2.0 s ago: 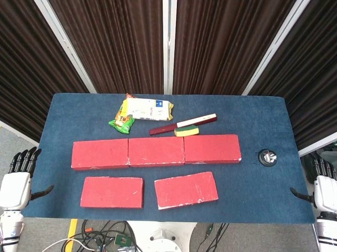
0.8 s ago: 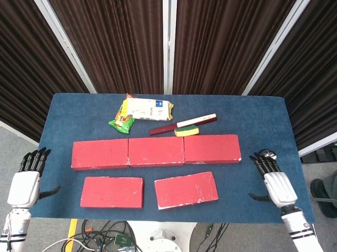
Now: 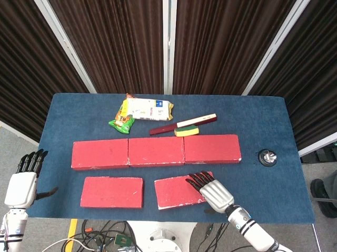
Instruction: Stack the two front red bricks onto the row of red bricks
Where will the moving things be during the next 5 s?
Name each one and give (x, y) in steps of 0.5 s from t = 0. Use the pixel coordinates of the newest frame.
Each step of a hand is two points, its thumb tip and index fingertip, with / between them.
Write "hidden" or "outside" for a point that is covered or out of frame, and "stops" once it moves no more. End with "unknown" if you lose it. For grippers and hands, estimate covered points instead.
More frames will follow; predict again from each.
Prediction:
red brick: (186, 191) (186, 191) (185, 190) (185, 189) (185, 187) (186, 159) (177, 149) (175, 148) stops
left robot hand: (58, 188)/(47, 151) (54, 188)/(43, 152) (53, 188)/(41, 152) (53, 189)/(41, 153) (53, 189)/(41, 153) (52, 189)/(39, 153) (50, 190)/(37, 153) (49, 190)/(36, 154) stops
right robot hand: (204, 211)/(186, 180) (195, 208)/(176, 178) (192, 205)/(174, 174) (191, 205)/(174, 173) (192, 203)/(175, 171) (191, 176)/(177, 141) (181, 164)/(168, 133) (179, 164)/(167, 133) stops

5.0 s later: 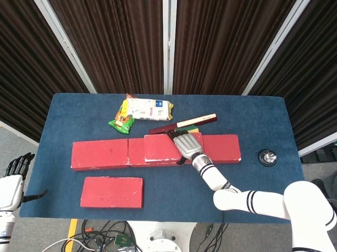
red brick: (112, 193) (112, 193) (112, 193) (112, 193) (112, 193) (112, 193) (112, 192) (112, 192) (112, 192) (108, 189) (97, 173)
left robot hand: (47, 191)/(34, 154) (47, 191)/(35, 155) (56, 195)/(49, 158) (84, 204)/(86, 167) (109, 210)/(118, 174) (114, 210)/(124, 175) (112, 208)/(121, 174) (112, 208)/(121, 174) (111, 208)/(120, 175) (107, 205)/(116, 171) (98, 190)/(105, 155)
right robot hand: (176, 163)/(165, 132) (176, 163)/(165, 131) (184, 161)/(173, 127) (204, 155)/(198, 116) (221, 152)/(220, 111) (224, 150)/(223, 110) (223, 151)/(223, 111) (225, 150)/(225, 110) (227, 151)/(227, 110) (229, 150)/(230, 110) (233, 149)/(236, 108)

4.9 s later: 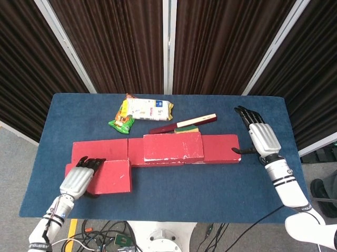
red brick: (98, 178) (96, 160) (104, 154) (109, 151) (110, 150) (112, 150) (112, 150) (113, 151) stops
left robot hand: (98, 196)/(105, 160) (97, 175)/(104, 142) (103, 169)/(112, 137) (109, 166)/(118, 135) (110, 164)/(118, 134) (112, 164)/(119, 133) (113, 164)/(120, 133) (114, 165)/(121, 133) stops
right robot hand: (232, 149)/(234, 108) (236, 149)/(239, 108) (237, 149)/(241, 109) (239, 149)/(243, 109) (240, 149)/(245, 109) (241, 149)/(246, 109) (242, 150)/(247, 110) stops

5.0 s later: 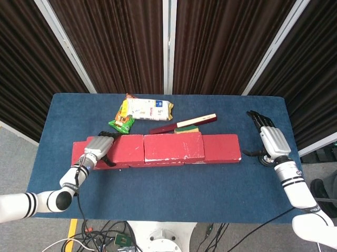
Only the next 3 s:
left robot hand: (116, 165)/(123, 134) (115, 165)/(122, 134) (117, 165)/(123, 133) (116, 167)/(123, 134) (116, 166)/(122, 133) (111, 165)/(116, 130) (103, 159)/(105, 121)
right robot hand: (243, 151)/(246, 112) (242, 152)/(246, 112) (243, 152)/(247, 113) (243, 152)/(248, 113) (244, 152)/(249, 113) (247, 152)/(253, 112) (254, 155)/(262, 115)

